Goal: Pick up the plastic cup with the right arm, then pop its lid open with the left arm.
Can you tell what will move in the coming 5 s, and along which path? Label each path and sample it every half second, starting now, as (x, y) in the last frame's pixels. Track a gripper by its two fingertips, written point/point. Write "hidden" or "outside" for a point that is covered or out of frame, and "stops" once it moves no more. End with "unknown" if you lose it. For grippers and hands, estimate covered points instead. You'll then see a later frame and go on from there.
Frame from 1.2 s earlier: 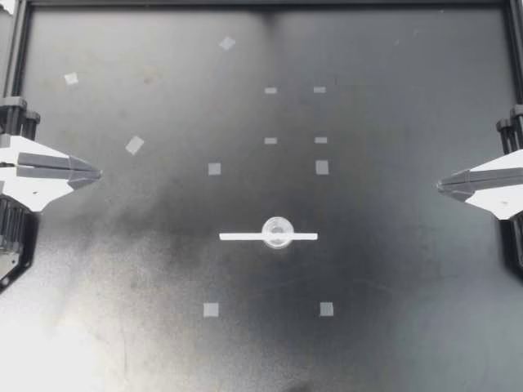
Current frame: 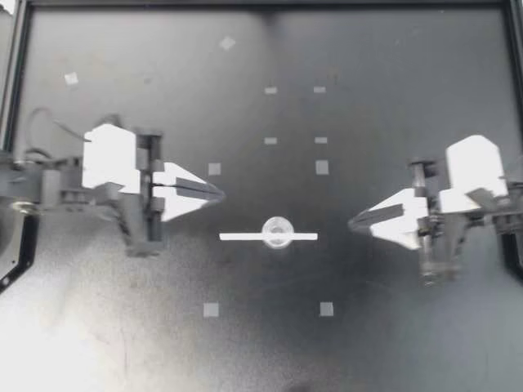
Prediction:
clear plastic cup: (278, 233) (278, 233) (278, 233) (278, 233) (277, 234) (277, 234) (284, 230) (292, 218) (293, 214) (296, 217) (305, 214)
clear round plastic lid: (278, 232) (278, 232) (278, 232) (278, 232) (277, 234) (276, 233) (280, 229) (287, 217) (291, 213) (302, 228) (319, 249)
robot's left gripper: (213, 193)/(213, 193) (244, 206)/(244, 206) (258, 223)/(258, 223) (259, 227)/(259, 227) (257, 229)/(257, 229) (258, 229)/(258, 229) (250, 219)/(250, 219) (235, 190)/(230, 212) (263, 217)/(250, 219) (258, 213)/(242, 220) (253, 201)/(248, 250)
robot's right gripper: (357, 223)/(357, 220) (320, 254)/(323, 213) (301, 258)/(308, 216) (293, 259)/(300, 218) (281, 257)/(287, 216) (279, 258)/(286, 219) (287, 247)/(290, 229) (293, 230)/(292, 207) (293, 227)/(292, 202) (299, 236)/(298, 214) (308, 228)/(305, 204)

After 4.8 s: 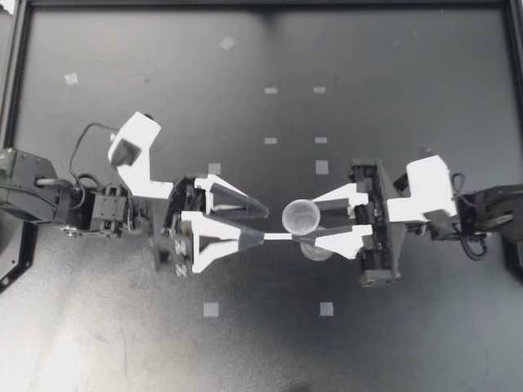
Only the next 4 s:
clear plastic cup: (301, 217) (311, 209) (309, 210) (308, 212) stops
robot's left gripper: (255, 209)/(247, 238) (254, 198)/(250, 251) stops
robot's right gripper: (301, 234)/(299, 211) (310, 227)/(307, 203) (308, 229)/(306, 205) (307, 230)/(304, 207) stops

